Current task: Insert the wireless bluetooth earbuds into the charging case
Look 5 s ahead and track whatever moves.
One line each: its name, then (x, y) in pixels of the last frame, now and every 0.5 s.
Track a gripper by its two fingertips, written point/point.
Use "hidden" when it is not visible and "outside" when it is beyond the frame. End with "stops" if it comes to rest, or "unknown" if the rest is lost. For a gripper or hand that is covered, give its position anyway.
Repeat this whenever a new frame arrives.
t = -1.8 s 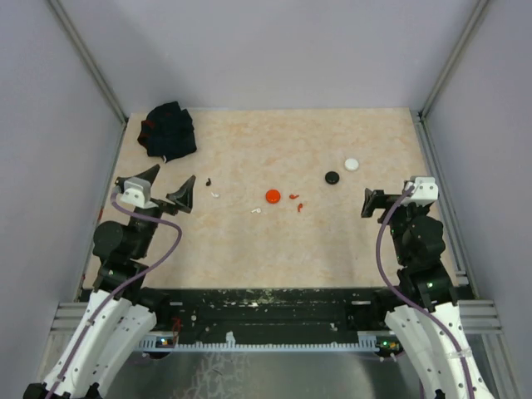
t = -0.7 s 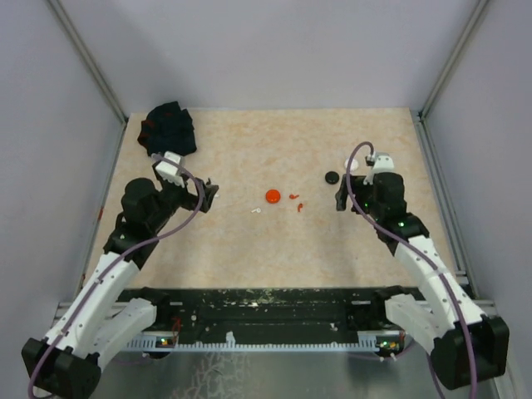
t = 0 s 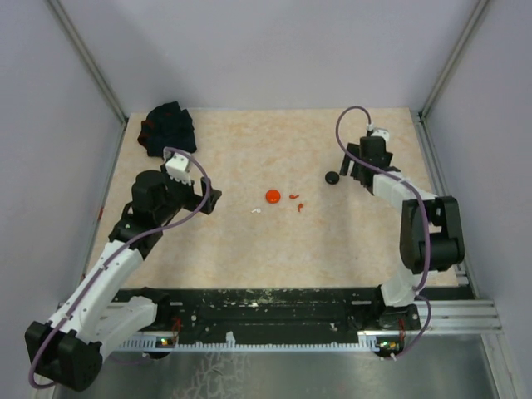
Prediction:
white charging case: hidden hidden hidden hidden (293, 176) hidden hidden hidden hidden hidden (244, 196)
robot's left gripper: (195, 182)/(220, 192) (195, 183)/(220, 192) (195, 183)/(221, 192) (202, 184)/(225, 194) (217, 182)/(237, 193) (233, 181)/(247, 192) (243, 189)/(250, 200) (250, 196)/(254, 205) (257, 204)/(257, 206) (257, 204)/(257, 205) (246, 198)/(248, 199)
robot's right gripper: (346, 170)/(371, 175) (343, 163)/(362, 167) (344, 165)/(357, 167) (338, 168)/(351, 168) (301, 171)/(313, 161) (280, 196)/(284, 179) (270, 205)/(270, 188) (261, 211)/(259, 193) (258, 212)/(255, 195) (259, 212)/(258, 184) (258, 209)/(273, 176)

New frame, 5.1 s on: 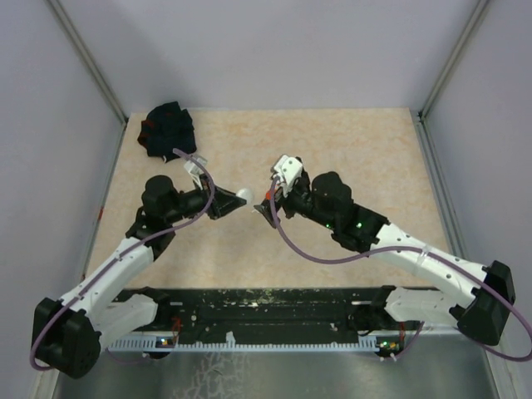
white charging case: (244, 196) (245, 190) (248, 191) (248, 191) (247, 193) (247, 194) (247, 195) (246, 196) (250, 199) (257, 204) (259, 204)
robot's left gripper: (243, 198)/(245, 199) (245, 192)/(246, 193) (247, 192)/(248, 194) (248, 194)/(248, 197) (247, 195)/(247, 198) (247, 197)/(247, 200) (247, 198)/(247, 201) (246, 198)/(246, 200) (246, 201)/(247, 208) stops
robot's right gripper: (254, 205)/(275, 178) (254, 198)/(269, 185) (251, 197)/(260, 187) (253, 194)/(261, 185) (255, 191)/(262, 183) (257, 189)/(265, 182) (252, 196)/(258, 189) (252, 194)/(253, 192) (257, 192)/(258, 190) (262, 194)/(263, 192) (270, 193)/(271, 192)

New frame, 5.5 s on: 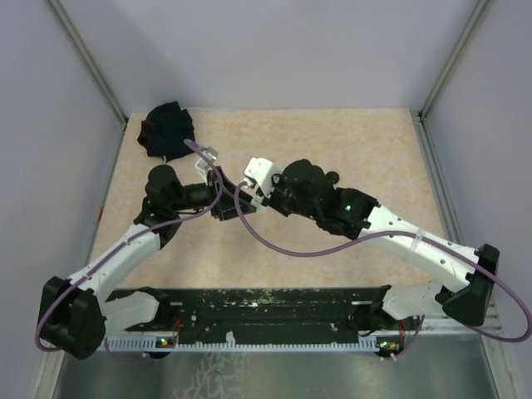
white charging case: (260, 204) (259, 206) (256, 207) (251, 209) (250, 209) (249, 209) (250, 211) (250, 212) (255, 209) (271, 199) (280, 204)
robot's left gripper: (255, 200)/(256, 208) (256, 204)/(256, 207) (251, 208)/(252, 212) (248, 214)/(248, 219) (247, 211)/(247, 217) (246, 211)/(246, 217) (246, 213)/(246, 219) (246, 214)/(246, 220) (246, 213)/(246, 222) (223, 191)/(239, 210) (215, 196)/(238, 205)
robot's right gripper: (265, 194)/(266, 192) (264, 197)/(265, 194) (258, 200)/(265, 184) (255, 213)/(261, 195) (253, 207)/(257, 191) (248, 206)/(250, 198) (249, 206)/(249, 200) (248, 209)/(249, 202) (249, 208)/(250, 203) (269, 195)/(272, 189) (281, 199)/(284, 194)

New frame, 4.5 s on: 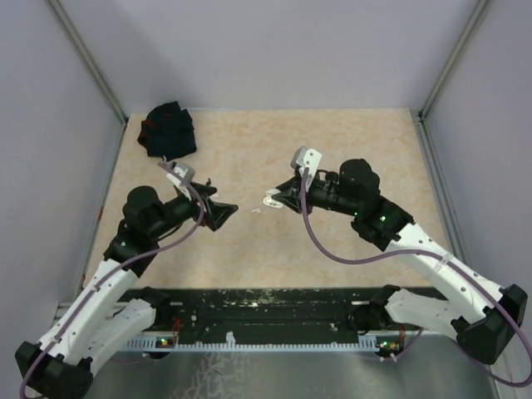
white charging case: (273, 199) (281, 204) (282, 206) (282, 207) stops
robot's left gripper: (218, 190)/(237, 205) (216, 197)/(239, 205) (212, 188)/(234, 191) (212, 188)/(232, 190) (216, 192)/(234, 194) (213, 205)/(230, 206) (213, 201)/(226, 201) (215, 202)/(222, 202) stops
robot's right gripper: (273, 194)/(275, 188) (282, 199)/(285, 195) (284, 202)/(288, 198) (283, 203)/(286, 199) (282, 204)/(285, 200) stops

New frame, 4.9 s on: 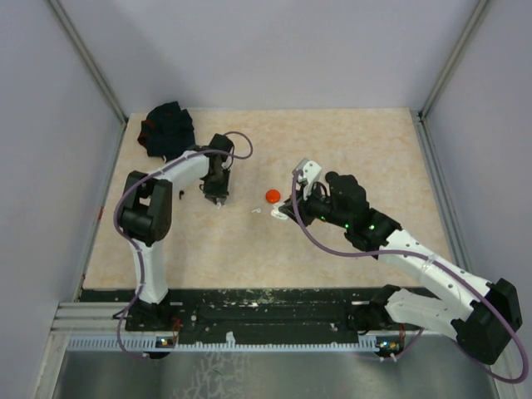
white charging case: (280, 211) (281, 210) (278, 205) (276, 200) stops
white earbud: (219, 204) (220, 204) (235, 197) (249, 189) (263, 181) (267, 186) (270, 191) (272, 194) (272, 196) (273, 199) (272, 195)
robot's left gripper: (217, 203)/(223, 204) (220, 204)/(223, 204) (237, 184)/(240, 184) (256, 175)/(257, 177) (265, 180)/(265, 183) (271, 190)/(271, 193) (271, 192)/(271, 195) (273, 195)/(273, 198) (273, 196)/(273, 199) (274, 198)/(274, 201) (273, 193)/(273, 196)
robot's right gripper: (280, 206)/(283, 202) (281, 206)/(284, 202) (281, 203)/(285, 199) (280, 195)/(284, 192) (276, 188)/(279, 185) stops

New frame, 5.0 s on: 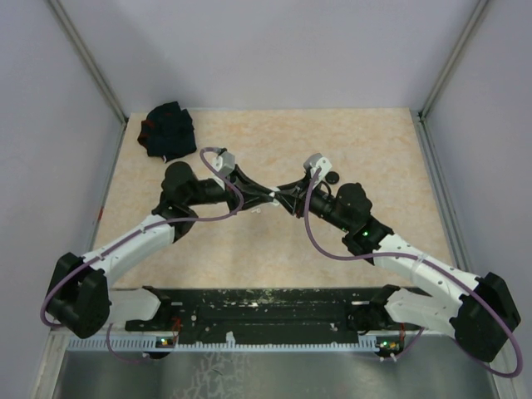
white charging case: (275, 196) (275, 196) (276, 197) (277, 198) (277, 197) (278, 197) (276, 196) (275, 196) (273, 199) (268, 201) (263, 204)
white earbud: (272, 195) (274, 196) (274, 197) (274, 198) (275, 197) (275, 196) (274, 195) (274, 195) (271, 198) (266, 201) (262, 204)
robot's left gripper: (273, 194)/(273, 196) (274, 195)/(275, 198) (274, 197)/(275, 199) (275, 198)/(276, 201) (275, 196)/(276, 204) (273, 191)/(276, 201) (270, 186)/(275, 197) (266, 191)/(272, 198) (259, 198)/(265, 211) (260, 199)/(262, 214) (264, 209)/(263, 222)
robot's right gripper: (273, 191)/(276, 187) (273, 191)/(276, 187) (274, 193)/(277, 189) (274, 194)/(278, 191) (275, 193)/(279, 189) (276, 192)/(279, 189) (276, 190)/(280, 186) (275, 191)/(278, 187) (273, 193)/(276, 190) (268, 199)/(271, 195) (264, 197)/(266, 193)

